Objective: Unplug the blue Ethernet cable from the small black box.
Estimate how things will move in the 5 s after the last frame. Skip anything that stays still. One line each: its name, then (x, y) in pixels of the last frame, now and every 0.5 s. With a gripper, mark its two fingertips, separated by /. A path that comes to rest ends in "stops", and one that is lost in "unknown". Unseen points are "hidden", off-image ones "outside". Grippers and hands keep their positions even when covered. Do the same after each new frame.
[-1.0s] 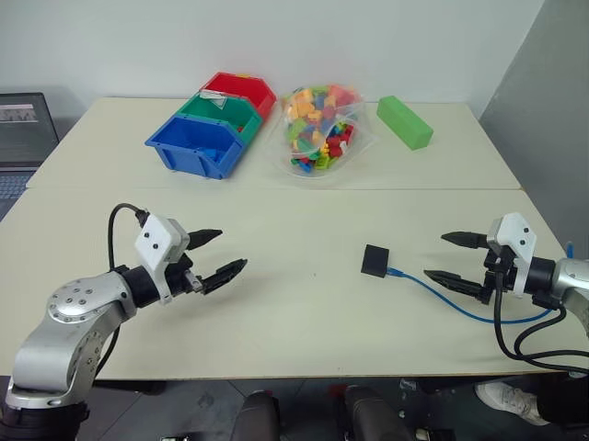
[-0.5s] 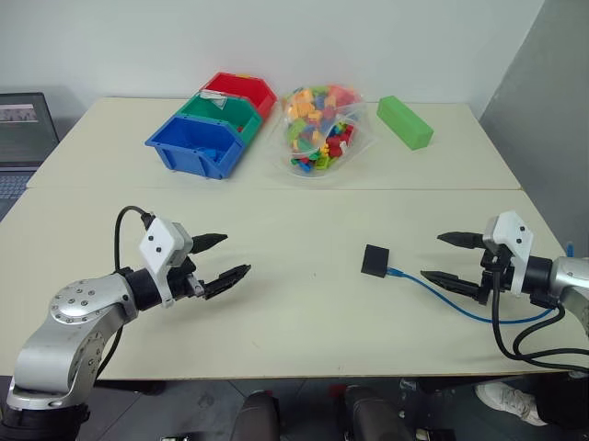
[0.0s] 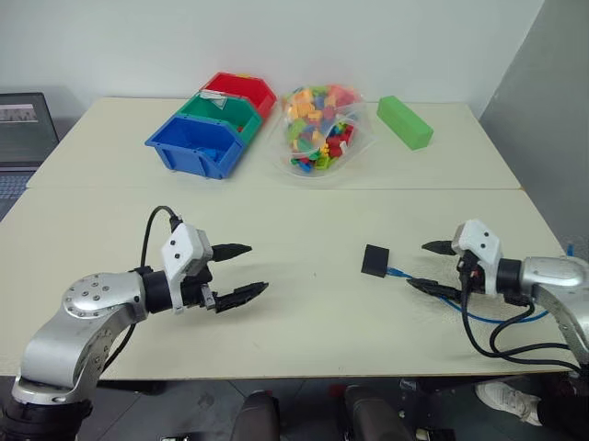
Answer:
small black box: (375, 261) (375, 261) (352, 254) (328, 247) (307, 240) (305, 236) (304, 237) (298, 262) stops
blue Ethernet cable: (497, 307) (497, 307) (475, 294) (454, 281) (434, 270) (432, 268) (431, 269) (428, 280) (426, 284) (425, 286) (424, 291)
left gripper: (252, 248)/(269, 284) (271, 262)/(282, 302) (281, 250)/(290, 282) (291, 239)/(299, 261) (297, 230)/(306, 244) (300, 232)/(308, 241) (299, 235)/(306, 242) (297, 256)/(300, 268) stops
right gripper: (421, 246)/(406, 280) (399, 257)/(387, 286) (373, 252)/(366, 273) (347, 246)/(345, 261) (325, 240)/(327, 249) (322, 235)/(324, 244) (320, 237)/(322, 250) (332, 244)/(331, 269) (320, 259)/(318, 278) (315, 263)/(313, 279) (314, 269)/(313, 277)

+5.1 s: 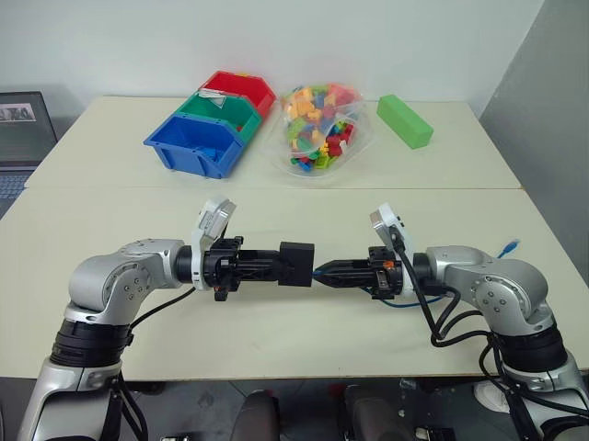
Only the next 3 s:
small black box: (295, 265) (283, 262) (255, 242) (224, 215) (206, 206) (207, 216) (207, 216)
blue Ethernet cable: (423, 292) (426, 293) (437, 287) (453, 279) (463, 274) stops
left gripper: (294, 257)/(295, 270) (282, 256)/(284, 267) (254, 236)/(258, 247) (222, 208)/(230, 219) (199, 199)/(216, 210) (182, 210)/(218, 223) (164, 213)/(202, 235)
right gripper: (314, 270)/(313, 277) (334, 256)/(334, 261) (342, 234)/(339, 246) (334, 218)/(324, 241) (327, 206)/(313, 238) (335, 209)/(322, 241) (366, 216)/(354, 248)

